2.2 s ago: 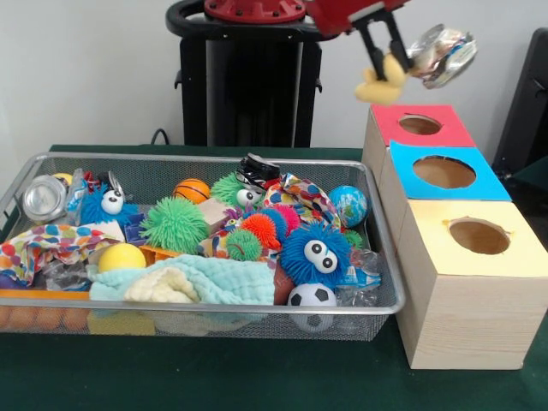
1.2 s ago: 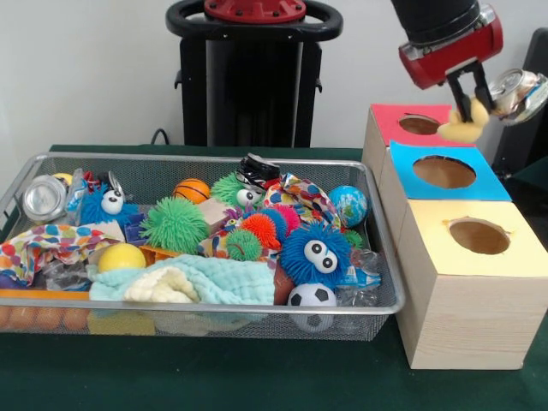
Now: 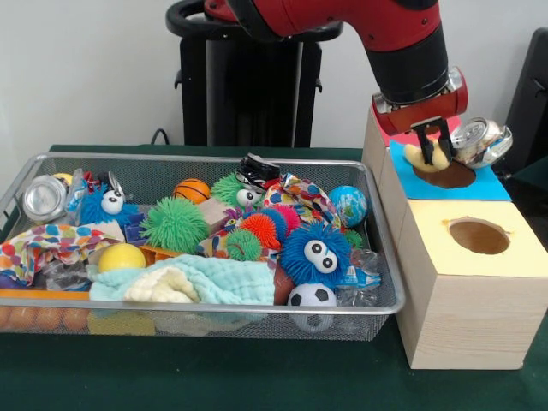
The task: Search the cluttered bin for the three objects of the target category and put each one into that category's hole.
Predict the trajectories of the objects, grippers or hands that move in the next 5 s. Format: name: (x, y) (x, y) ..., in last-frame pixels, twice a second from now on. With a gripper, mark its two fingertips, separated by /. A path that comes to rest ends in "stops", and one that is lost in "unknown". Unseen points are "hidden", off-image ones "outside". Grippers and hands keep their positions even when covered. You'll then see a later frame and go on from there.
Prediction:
yellow rubber duck: (426, 157) (425, 154) (424, 145) (421, 137) (411, 132) (402, 133) (402, 125) (417, 99) (420, 95) (414, 114) (418, 125)
crushed silver can: (481, 142) (480, 140) (480, 130) (476, 122) (465, 119) (455, 119) (455, 113) (470, 87) (472, 83) (464, 105) (467, 116)
gripper: (437, 160)/(435, 161) (436, 158)/(433, 159) (435, 148)/(433, 148) (434, 138)/(431, 138) (421, 134)/(419, 135) (410, 136)/(408, 137) (411, 129)/(409, 129) (426, 103)/(424, 104) (430, 96)/(427, 97) (417, 123)/(414, 123) (425, 131)/(423, 132)

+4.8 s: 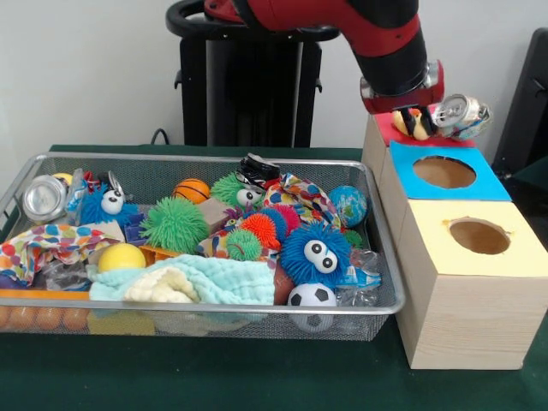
yellow rubber duck: (414, 124) (422, 126) (425, 127) (427, 128) (426, 129) (427, 129) (429, 130) (429, 130) (420, 128) stops
crushed silver can: (462, 117) (472, 115) (474, 117) (476, 118) (477, 120) (476, 120) (476, 120) (475, 119) (461, 112) (453, 108) (465, 112)
gripper: (419, 133)/(416, 133) (430, 132)/(427, 133) (432, 133)/(430, 133) (432, 134)/(430, 135) (431, 135)/(428, 135) (430, 134)/(427, 135) (429, 134)/(426, 135) (427, 134)/(425, 134) (415, 134)/(413, 134) (409, 133)/(407, 133) (420, 132)/(408, 133)

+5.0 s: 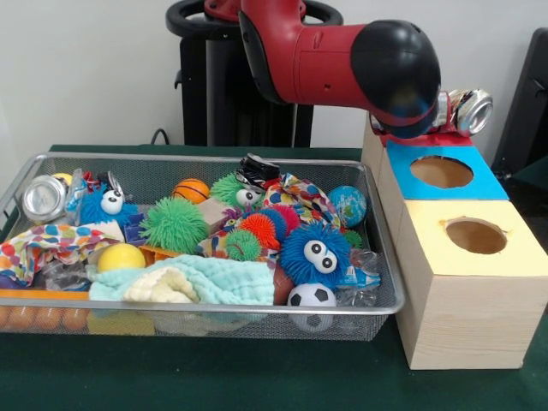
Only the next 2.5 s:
yellow rubber duck: (417, 126) (417, 126) (417, 126) (417, 126) (423, 132) (429, 137)
gripper: (420, 132)/(408, 133) (423, 132)/(405, 133) (423, 132)/(405, 133) (420, 130)/(402, 132) (417, 124)/(397, 126) (380, 124)/(352, 125)

